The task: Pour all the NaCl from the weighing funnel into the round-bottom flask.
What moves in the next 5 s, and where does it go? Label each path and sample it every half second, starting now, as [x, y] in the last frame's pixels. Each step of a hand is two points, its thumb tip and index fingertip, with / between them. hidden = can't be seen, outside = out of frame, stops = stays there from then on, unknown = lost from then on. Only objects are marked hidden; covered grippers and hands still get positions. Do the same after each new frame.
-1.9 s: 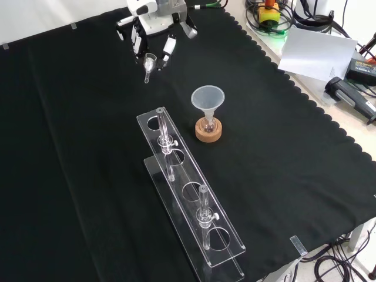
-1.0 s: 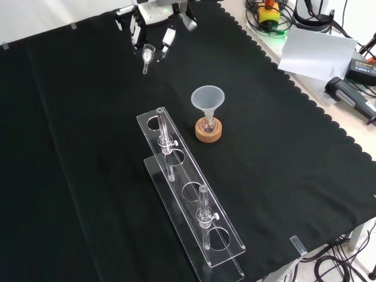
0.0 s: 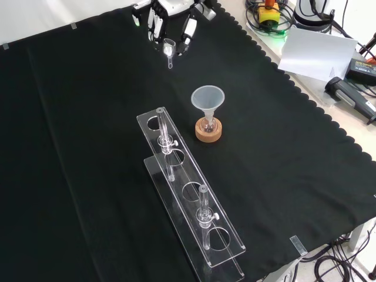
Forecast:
clear glass weighing funnel: [169, 51] [179, 53] [189, 59] [190, 63] [192, 66] [194, 67] [194, 68] [192, 66] [191, 66] [190, 67] [190, 69]
white five-fingered robot hand: [179, 52]/[159, 47] [189, 55]/[169, 51] [198, 59]/[178, 57] [199, 62]/[180, 61] [201, 64]/[182, 65] [203, 65]/[183, 66] [202, 65]/[183, 67] [200, 64]/[181, 65] [199, 64]/[180, 65] [198, 64]/[178, 67] [198, 65]/[179, 69]

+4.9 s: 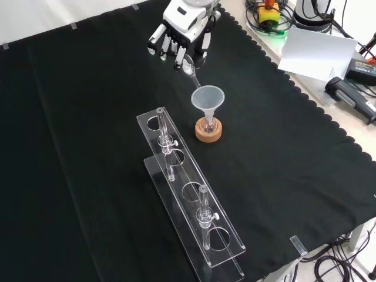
clear glass weighing funnel: [190, 69] [190, 70] [188, 66] [188, 63] [187, 64] [193, 70] [199, 77] [200, 79] [200, 80] [199, 80] [197, 79]
white five-fingered robot hand: [197, 65]/[179, 69] [198, 66]/[179, 70] [196, 61]/[177, 66] [194, 58]/[176, 63] [194, 58]/[176, 64] [199, 64]/[181, 70] [203, 69]/[187, 76] [203, 71]/[189, 79] [202, 73]/[189, 80] [201, 73]/[188, 80] [199, 73]/[187, 80]

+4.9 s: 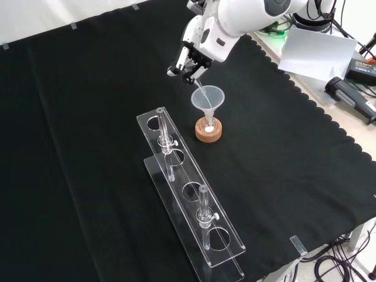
clear glass weighing funnel: [197, 79] [196, 80] [196, 81] [196, 81] [194, 80] [193, 79] [193, 79] [190, 77] [189, 76] [186, 69] [184, 61]
white five-fingered robot hand: [199, 72]/[187, 80] [199, 74]/[187, 81] [198, 75]/[188, 82] [198, 75]/[188, 82] [197, 74]/[187, 81] [195, 72]/[185, 80] [196, 72]/[186, 80] [193, 70]/[184, 79] [193, 69]/[182, 77] [190, 61]/[178, 69] [191, 53]/[176, 59]

